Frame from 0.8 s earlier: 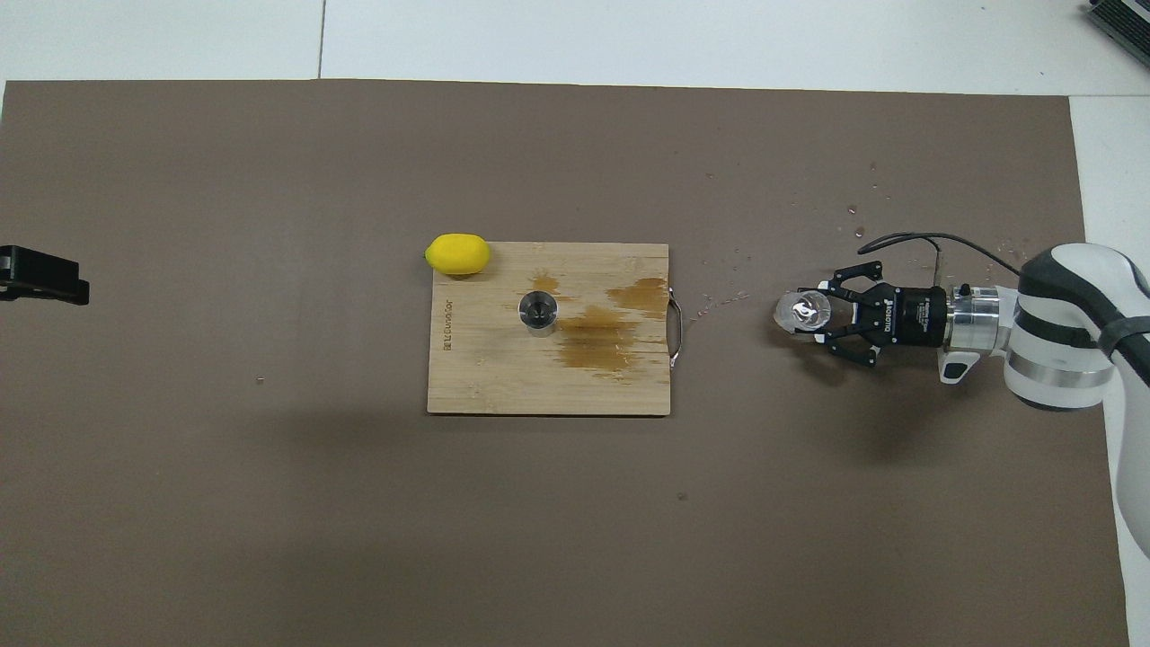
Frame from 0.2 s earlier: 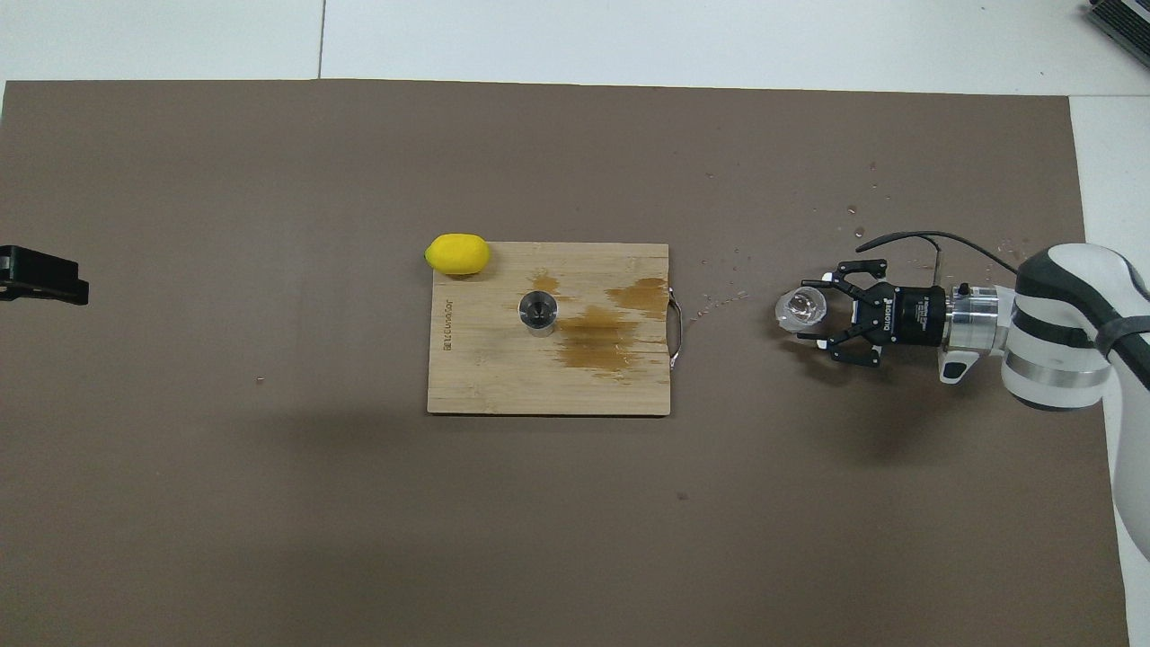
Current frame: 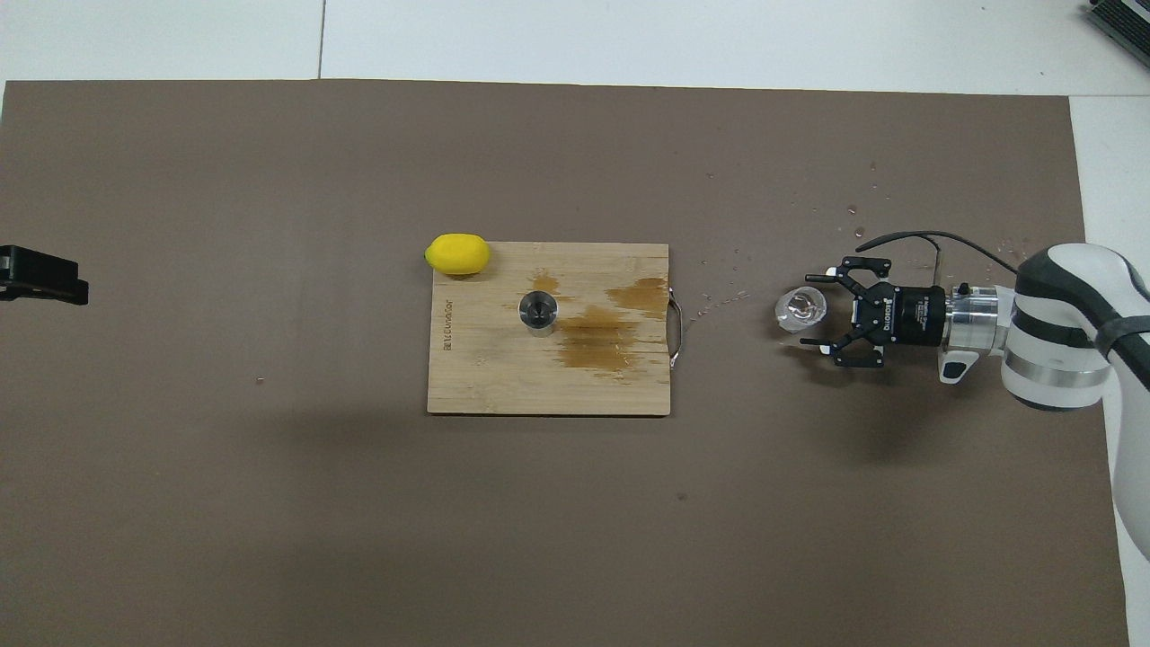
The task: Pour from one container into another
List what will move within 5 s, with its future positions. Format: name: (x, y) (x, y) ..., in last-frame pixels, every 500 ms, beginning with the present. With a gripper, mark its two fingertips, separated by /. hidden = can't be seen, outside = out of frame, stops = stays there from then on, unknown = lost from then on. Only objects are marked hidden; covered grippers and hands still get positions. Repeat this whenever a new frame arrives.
robot's left gripper: (61, 290)/outside (60, 290)/outside (60, 290)/outside (61, 291)/outside (31, 302)/outside stops
robot's right gripper: (800, 337)/(804, 279) (812, 326)/(818, 264) (849, 317)/(852, 246) (892, 328)/(875, 252) (942, 318)/(892, 257) (1016, 307)/(936, 275) (1118, 326)/(1019, 303) (1115, 322)/(1016, 305) (1107, 320)/(1000, 312) (1110, 322)/(1004, 312) (1111, 322)/(1010, 311)

